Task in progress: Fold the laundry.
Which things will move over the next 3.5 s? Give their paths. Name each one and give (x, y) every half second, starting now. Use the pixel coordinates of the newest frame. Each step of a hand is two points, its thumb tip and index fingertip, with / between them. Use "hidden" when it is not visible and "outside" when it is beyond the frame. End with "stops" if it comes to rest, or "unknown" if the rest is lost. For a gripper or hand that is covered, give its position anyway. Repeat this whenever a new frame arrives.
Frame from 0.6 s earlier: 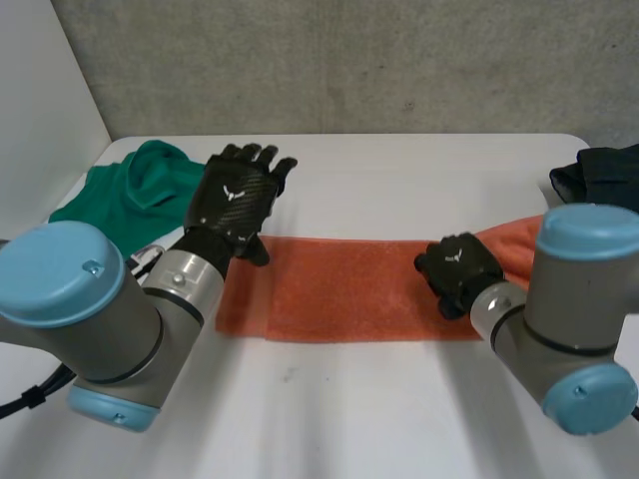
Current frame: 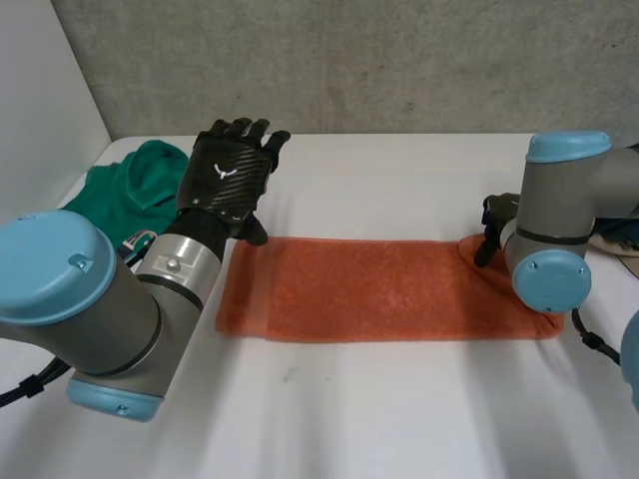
orange towel: (389, 289) (357, 290) (324, 290) (315, 293) (315, 293) (322, 297) (342, 307) (286, 317)
left robot hand: (262, 242)/(287, 135) (226, 209)/(238, 97) (190, 177)/(190, 60) (203, 182)/(210, 68) (217, 235)/(232, 144) (225, 257)/(243, 175) (223, 233)/(238, 139) (194, 196)/(201, 94)
right robot hand: (479, 262)/(486, 215) (353, 296)/(340, 249) (228, 330)/(194, 284) (375, 344)/(348, 258) (400, 345)/(378, 275) (418, 327)/(396, 271) (423, 280)/(398, 236) (330, 296)/(287, 200)

